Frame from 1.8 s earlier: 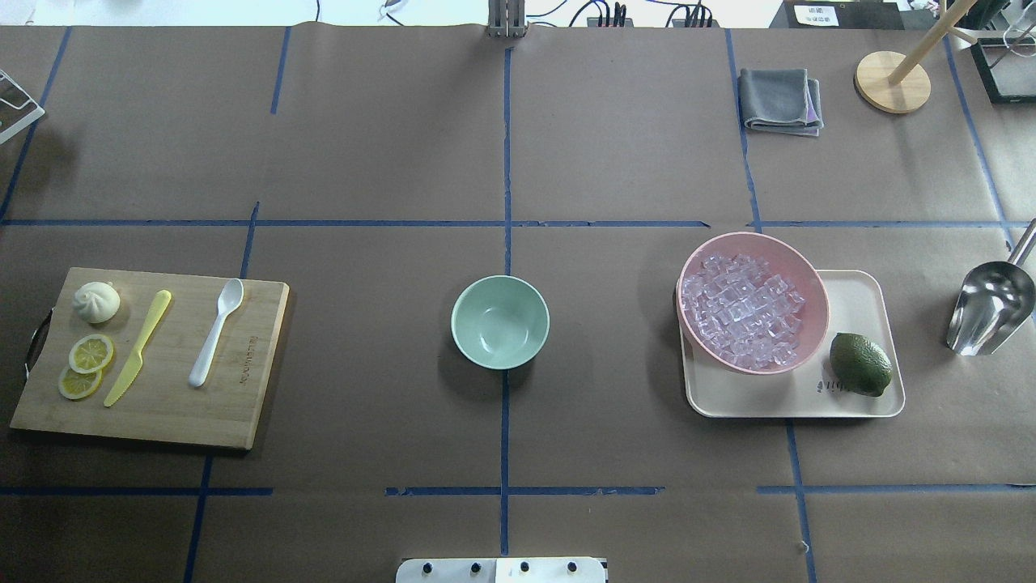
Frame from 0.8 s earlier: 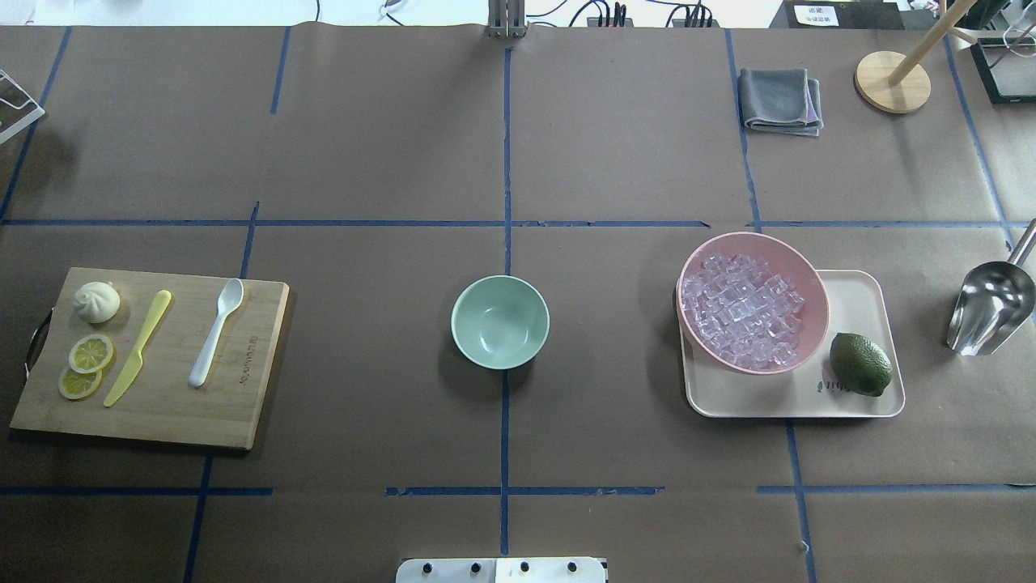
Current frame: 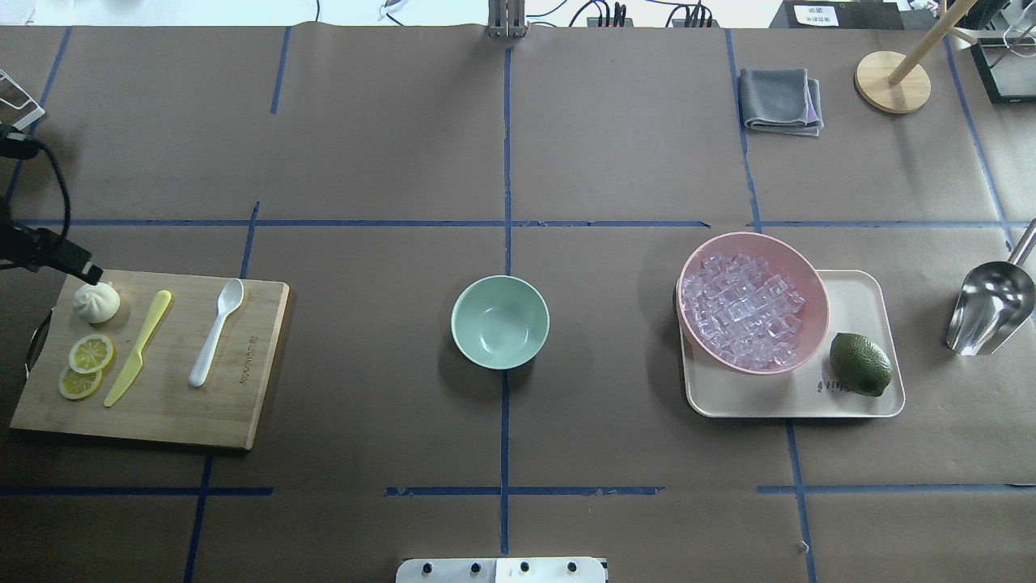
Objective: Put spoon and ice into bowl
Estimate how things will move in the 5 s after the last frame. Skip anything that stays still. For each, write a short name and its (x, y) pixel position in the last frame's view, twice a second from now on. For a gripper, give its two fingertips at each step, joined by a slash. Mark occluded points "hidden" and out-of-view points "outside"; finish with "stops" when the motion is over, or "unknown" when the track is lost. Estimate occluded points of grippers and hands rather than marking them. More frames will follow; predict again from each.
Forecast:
white plastic spoon: (217, 330) (217, 330) (217, 330) (217, 330) (217, 330) (215, 330) (238, 326) (297, 314) (363, 324) (473, 329) (498, 337)
robot's left gripper: (39, 266)/(94, 278) (140, 292)/(195, 308) (173, 311)/(227, 328) (186, 313)/(236, 330) (193, 315)/(236, 330) (209, 321)/(228, 327) (218, 323)/(226, 326) (278, 305)/(287, 307) (420, 326)/(429, 327) (485, 326)/(494, 326) (502, 319)/(512, 319)
robot's right gripper: outside outside outside outside outside outside outside outside outside stops

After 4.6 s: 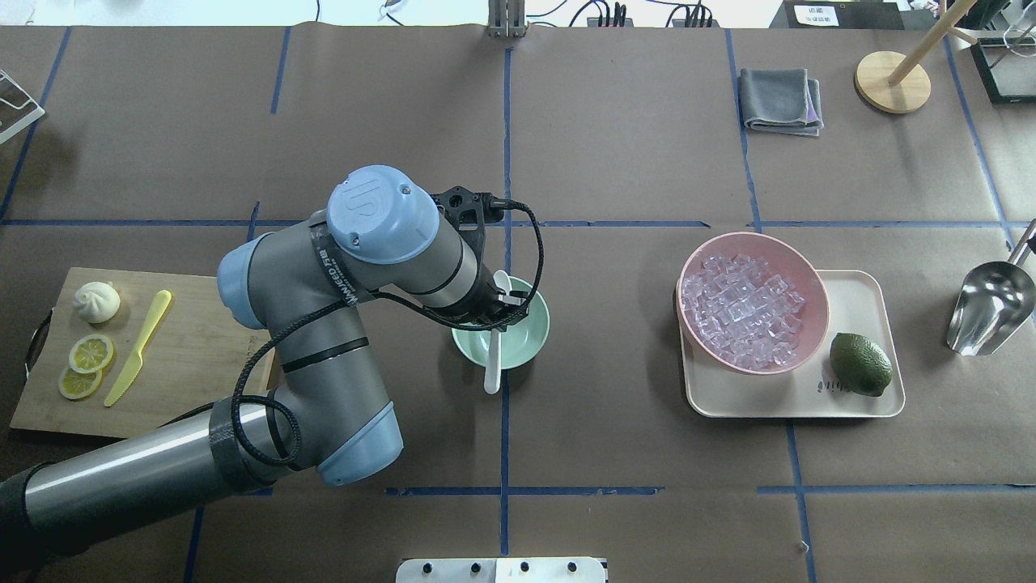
robot's left gripper: (493, 323)/(502, 324) (500, 319)/(512, 319) (459, 316)/(516, 318) (399, 322)/(456, 323) (368, 325)/(427, 326) (365, 325)/(425, 326) (364, 325)/(425, 325) (365, 324)/(425, 324) (365, 324)/(426, 324) (347, 319)/(408, 318) (272, 300)/(336, 296)
robot's right gripper: (1034, 248)/outside (1028, 250)/outside (992, 252)/outside (843, 251)/(906, 251) (722, 283)/(782, 280) (706, 304)/(762, 298) (708, 315)/(760, 309) (721, 318)/(759, 313) (729, 315)/(747, 313) (678, 298)/(697, 297) (545, 308)/(564, 310)

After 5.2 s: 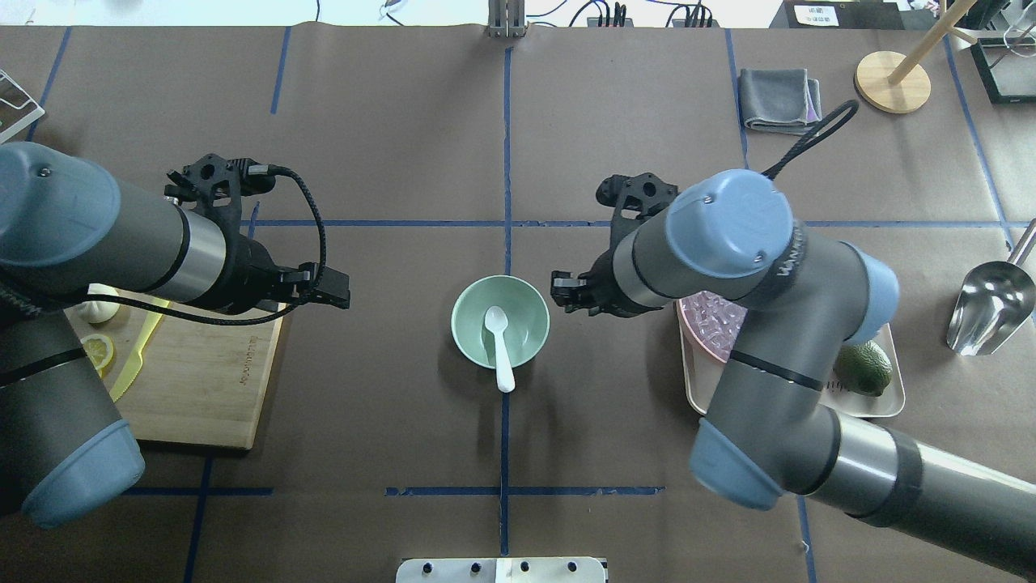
robot's left gripper: (262, 298)/(328, 294) (257, 298)/(323, 294) (256, 298)/(322, 293) (215, 307)/(282, 305) (83, 284)/(149, 295) outside outside outside outside outside outside
robot's right gripper: (514, 310)/(533, 313) (498, 318)/(516, 321) (485, 314)/(527, 321) (567, 283)/(626, 298) (782, 233)/(845, 246) (1006, 244)/outside outside outside outside outside outside

